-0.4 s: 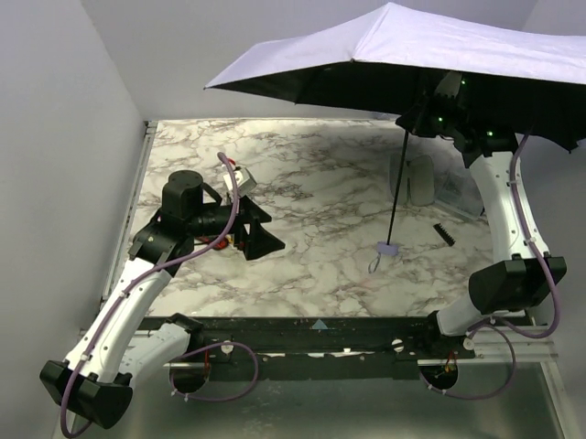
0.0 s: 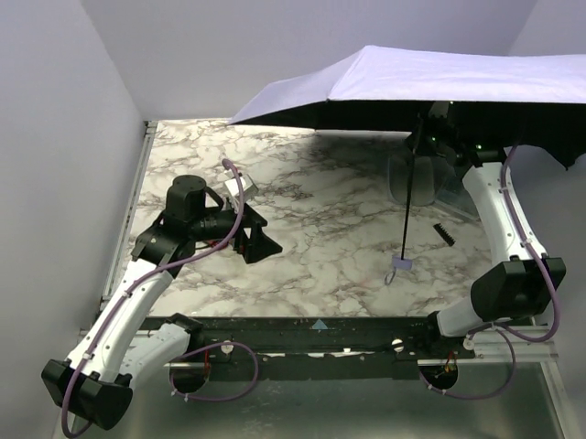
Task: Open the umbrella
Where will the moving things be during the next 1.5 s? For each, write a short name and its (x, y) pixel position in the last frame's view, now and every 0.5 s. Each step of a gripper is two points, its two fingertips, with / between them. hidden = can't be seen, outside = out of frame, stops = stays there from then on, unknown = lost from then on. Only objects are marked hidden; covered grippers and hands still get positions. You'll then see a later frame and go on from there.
lavender umbrella: (421, 112) (401, 144) (382, 146) (382, 146)
robot's left gripper: (268, 223)/(283, 248) (253, 226)/(271, 252) (233, 235)/(254, 266) (176, 224)/(211, 237)
robot's right gripper: (409, 142)/(411, 142) (395, 158)/(417, 157) (390, 183)/(420, 178) (396, 212)/(426, 193)

